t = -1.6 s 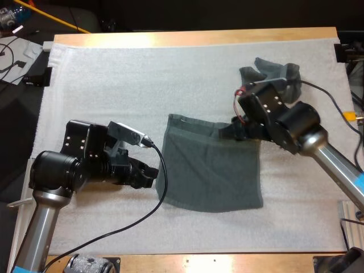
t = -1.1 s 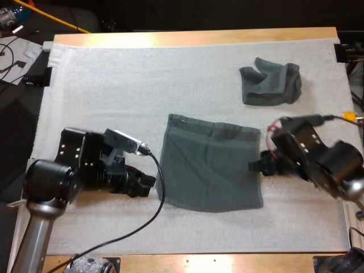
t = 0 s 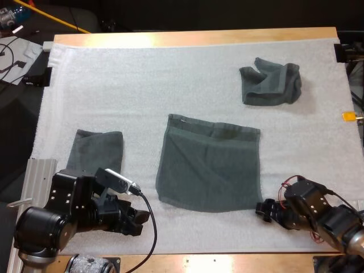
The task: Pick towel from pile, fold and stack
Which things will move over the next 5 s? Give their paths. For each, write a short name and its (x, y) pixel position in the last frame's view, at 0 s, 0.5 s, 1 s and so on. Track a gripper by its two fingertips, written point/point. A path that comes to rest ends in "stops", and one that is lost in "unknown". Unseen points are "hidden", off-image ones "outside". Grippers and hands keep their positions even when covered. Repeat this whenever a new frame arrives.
dark green towel: (210, 167) (210, 167) (210, 167) (210, 167) (211, 167) (211, 167) (212, 167) (212, 167) (213, 168) (213, 175) (213, 182)
left gripper: (149, 215)/(142, 229) (150, 213)/(142, 227) (151, 211)/(142, 226) (151, 209)/(143, 225) (158, 204)/(151, 215) (164, 198)/(159, 205) (170, 195)/(166, 198) (174, 198)/(168, 199) (172, 200)/(169, 201) (169, 209)/(168, 211) (173, 212)/(172, 214)
right gripper: (256, 209)/(262, 212) (251, 205)/(258, 209) (247, 202)/(254, 206) (242, 198)/(250, 203) (244, 199)/(250, 203) (246, 200)/(250, 203) (248, 201)/(250, 204) (248, 202)/(250, 204) (249, 202)/(250, 205) (250, 203)/(251, 206) (248, 207)/(250, 210)

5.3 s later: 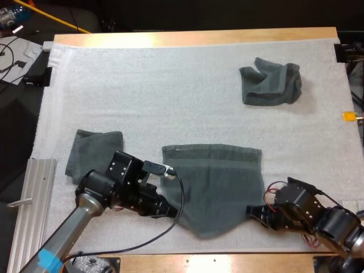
dark green towel: (213, 186) (213, 179) (212, 173) (212, 167) (211, 166) stops
left gripper: (177, 212)/(175, 214) (176, 193)/(174, 196) (175, 175)/(174, 177) (174, 159)/(173, 161) (177, 151)/(171, 155) (181, 145)/(166, 152) (172, 157)/(156, 163) (161, 182)/(145, 188) (157, 197)/(140, 203) stops
right gripper: (247, 210)/(249, 212) (249, 188)/(250, 191) (251, 167)/(251, 170) (252, 149)/(252, 153) (248, 144)/(251, 151) (244, 143)/(253, 154) (253, 156)/(263, 168) (265, 171)/(274, 179) (273, 172)/(281, 178) (280, 160)/(288, 165) (269, 158)/(278, 162)

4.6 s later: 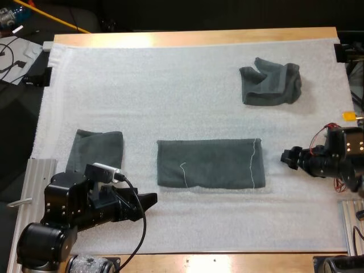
dark green towel: (211, 164) (211, 164) (211, 164) (211, 164) (217, 166) (228, 168) (229, 168) (231, 169) (230, 170) stops
right gripper: (281, 158)/(289, 162) (267, 158)/(275, 162) (252, 159)/(261, 162) (245, 163)/(251, 164) (247, 165)/(249, 166) (247, 165)/(249, 166) (234, 164)/(236, 166) (221, 164)/(223, 166) (210, 164)/(212, 166) (201, 171)/(205, 169) (194, 181)/(201, 176)

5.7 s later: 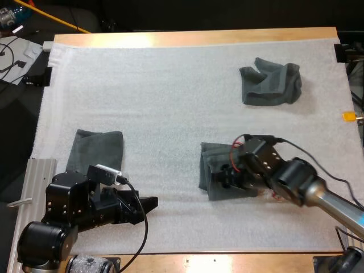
dark green towel: (228, 171) (228, 171) (228, 171) (228, 171) (228, 171) (228, 171) (229, 171) (230, 171) (231, 170) (185, 163) (139, 155)
left gripper: (158, 201)/(141, 207) (163, 194)/(147, 200) (168, 186)/(152, 192) (181, 177)/(166, 183) (209, 169)/(196, 172) (210, 173)/(201, 173) (221, 176)/(213, 176) (232, 180)/(225, 180) (227, 180)/(226, 181) (191, 168)/(190, 170) (155, 157)/(153, 160)
right gripper: (212, 177)/(221, 179) (228, 182)/(239, 187) (245, 187)/(256, 196) (259, 192)/(270, 202) stops

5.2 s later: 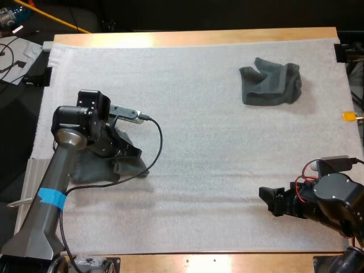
dark green towel: (121, 152) (110, 156) (98, 159) (99, 160) (100, 162) stops
left gripper: (141, 152)/(139, 155) (126, 154)/(124, 156) (110, 155)/(109, 157) (107, 155)/(100, 159) (112, 158)/(101, 165) (119, 166)/(110, 173) (119, 161)/(111, 168) (119, 145)/(111, 152) (121, 138)/(114, 145) (116, 133)/(107, 138) (110, 141)/(102, 140)
right gripper: (259, 192)/(270, 202) (259, 192)/(269, 203) (258, 192)/(269, 203) (258, 193)/(269, 203) (257, 194)/(268, 204) (256, 194)/(268, 205) (256, 194)/(267, 205) (256, 194)/(267, 204) (256, 193)/(267, 204) (257, 190)/(268, 202) (255, 175)/(261, 190)

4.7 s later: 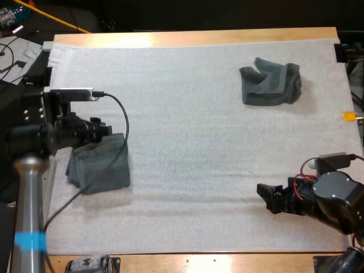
left gripper: (111, 130)/(102, 133) (109, 148)/(102, 144) (112, 158)/(105, 150) (98, 170)/(103, 165) (73, 184)/(98, 186) (59, 207)/(95, 214) (62, 230)/(97, 237) (64, 229)/(99, 236) (66, 222)/(100, 229) (76, 199)/(107, 206) (81, 193)/(111, 199)
right gripper: (257, 188)/(268, 200) (254, 165)/(257, 183) (290, 151)/(292, 163) (317, 155)/(321, 164) (338, 172)/(348, 177) (352, 191)/(363, 194) (354, 205)/(363, 207) (349, 203)/(363, 205) (345, 196)/(363, 198) (332, 191)/(363, 192) (326, 191)/(363, 191)

